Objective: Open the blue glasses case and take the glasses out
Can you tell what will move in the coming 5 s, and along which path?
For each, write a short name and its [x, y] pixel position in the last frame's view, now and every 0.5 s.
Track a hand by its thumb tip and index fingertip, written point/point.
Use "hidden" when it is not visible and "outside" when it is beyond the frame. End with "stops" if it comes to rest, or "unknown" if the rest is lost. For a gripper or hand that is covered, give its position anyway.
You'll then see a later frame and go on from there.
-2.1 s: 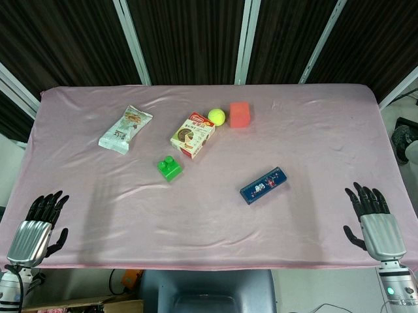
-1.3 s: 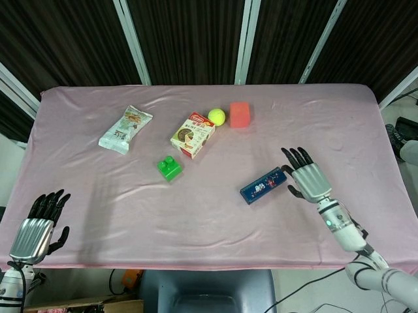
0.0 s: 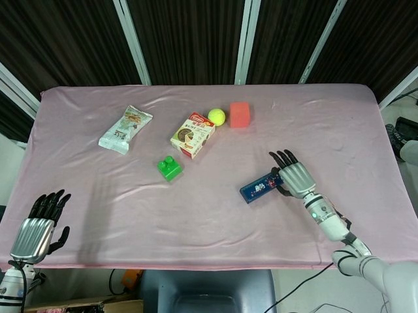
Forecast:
blue glasses case: [263, 185] [263, 185] [259, 183] [257, 179] [256, 179] [251, 183] [246, 197] [260, 206] [272, 203] [276, 200] [276, 200]
thin-framed glasses: hidden hidden [261, 186] [261, 186] [260, 187] [257, 190] [256, 199] [266, 201] [272, 194] [272, 190] [272, 190]
left robot hand: [68, 227]/[71, 194] [68, 228]/[71, 194] [68, 227]/[70, 194] [67, 227]/[71, 193] [70, 228]/[73, 195] [69, 228]/[72, 195] [72, 229]/[76, 196] [76, 230]/[81, 198] stops
right robot hand: [277, 186]/[272, 170] [278, 183]/[273, 170] [266, 169]/[262, 157] [256, 169]/[245, 146] [257, 197]/[247, 185] [250, 207]/[239, 196] [267, 227]/[250, 216] [291, 223]/[280, 211] [295, 204]/[286, 192] [286, 191]/[279, 179] [279, 187]/[272, 176]

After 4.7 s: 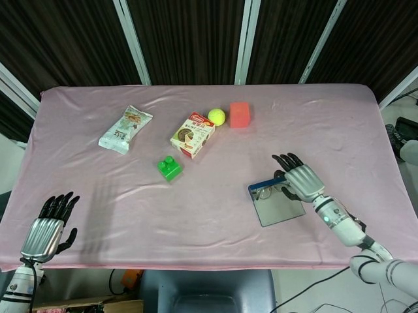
blue glasses case: [276, 200] [276, 200] [276, 200] [276, 200] [271, 196] [268, 189] [277, 180] [291, 166] stops
thin-framed glasses: [272, 190] [272, 190] [272, 190] [272, 190] [268, 188] [269, 194] [274, 207] stops
right robot hand: [282, 188]/[275, 176] [277, 186]/[271, 176] [273, 186]/[268, 177] [272, 186]/[267, 178] [269, 182]/[265, 174] [268, 176]/[265, 168] [280, 171]/[275, 155] [293, 170]/[286, 144] [279, 195]/[273, 184] [274, 207]/[270, 199] [272, 207]/[270, 202]

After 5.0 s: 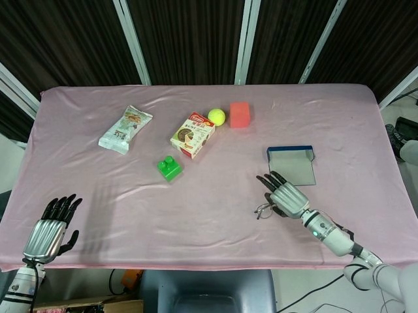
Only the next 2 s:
thin-framed glasses: [274, 207] [274, 208] [248, 199] [208, 201] [197, 200]
right robot hand: [272, 207]/[270, 202] [273, 206]/[270, 202] [248, 198]/[246, 194] [208, 198]/[205, 194] [201, 199]/[186, 180]

